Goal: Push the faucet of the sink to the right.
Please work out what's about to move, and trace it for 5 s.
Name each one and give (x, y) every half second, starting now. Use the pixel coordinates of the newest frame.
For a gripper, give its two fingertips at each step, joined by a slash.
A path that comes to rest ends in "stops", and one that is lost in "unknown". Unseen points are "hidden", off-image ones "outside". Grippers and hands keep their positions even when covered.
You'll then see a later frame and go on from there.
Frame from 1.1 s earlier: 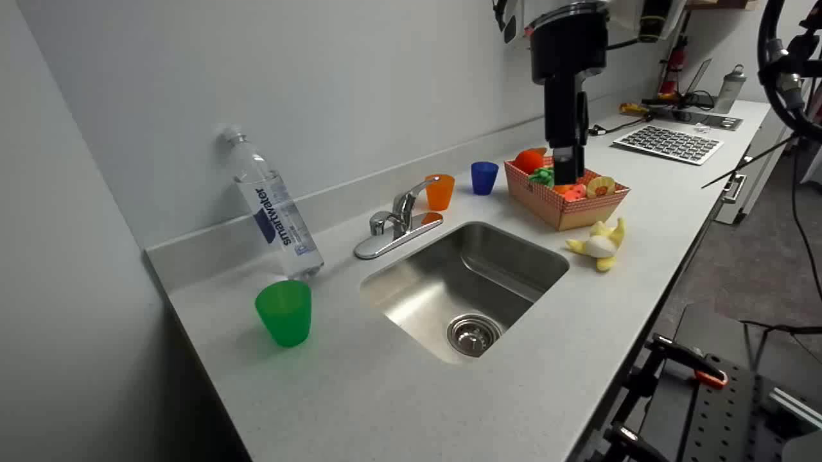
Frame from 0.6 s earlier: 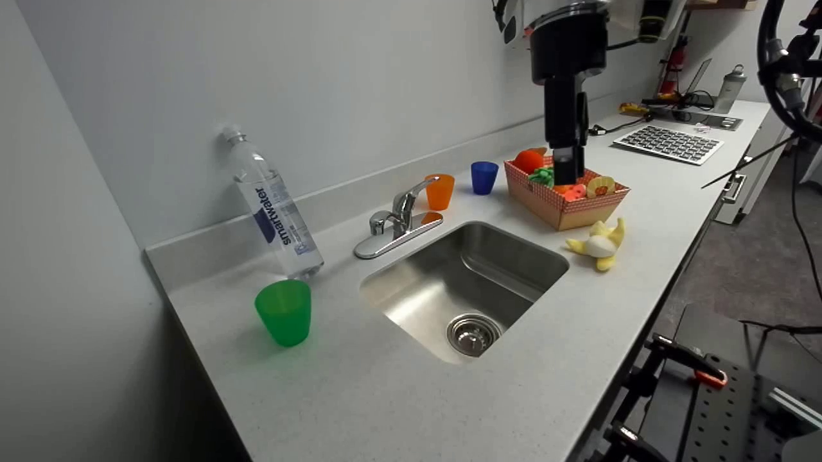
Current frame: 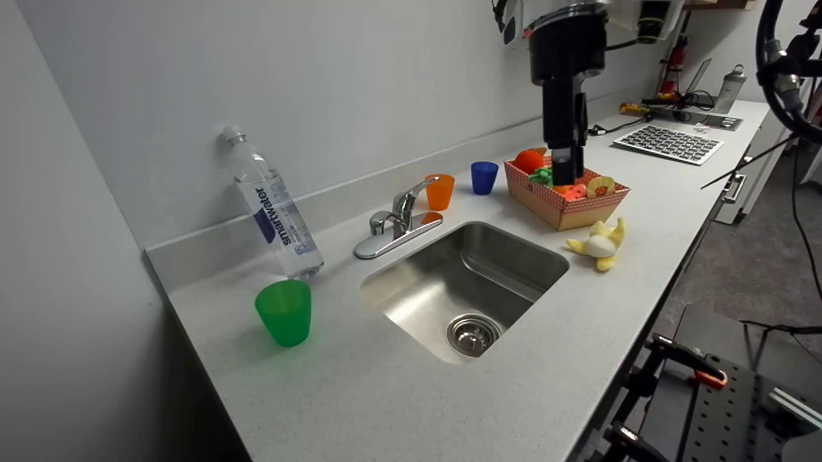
gripper: (575, 176)/(566, 184) (554, 174)/(530, 183) (518, 178)/(480, 186) (505, 181)/(466, 190) (505, 180)/(466, 188) (505, 180)/(466, 189) (493, 192)/(451, 203) (450, 192)/(401, 199) (413, 195)/(365, 199) (387, 201)/(338, 203) (372, 209)/(325, 210)

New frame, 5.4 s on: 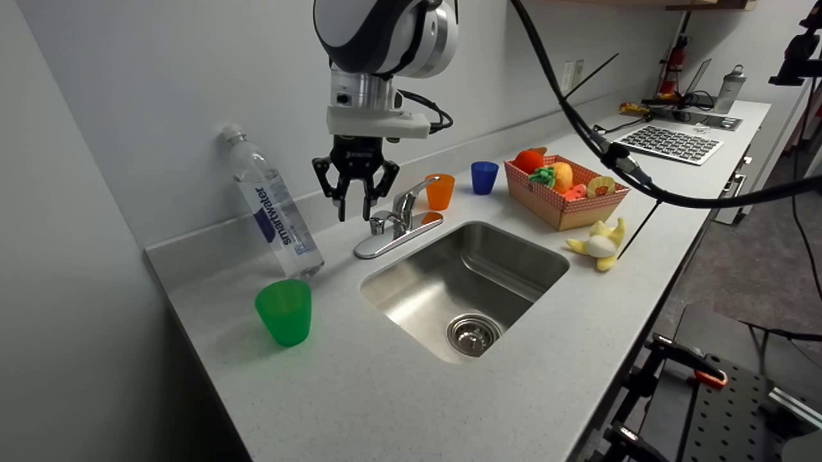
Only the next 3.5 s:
chrome sink faucet: (398, 222) (398, 222) (400, 222) (403, 222) (408, 221) (414, 220) stops
gripper: (367, 217)/(344, 218) (372, 223)/(371, 223) (395, 222)/(394, 222) (415, 219)/(415, 219) (442, 215)/(441, 215) (466, 212)/(466, 212) (489, 206)/(488, 206) (511, 196)/(511, 196)

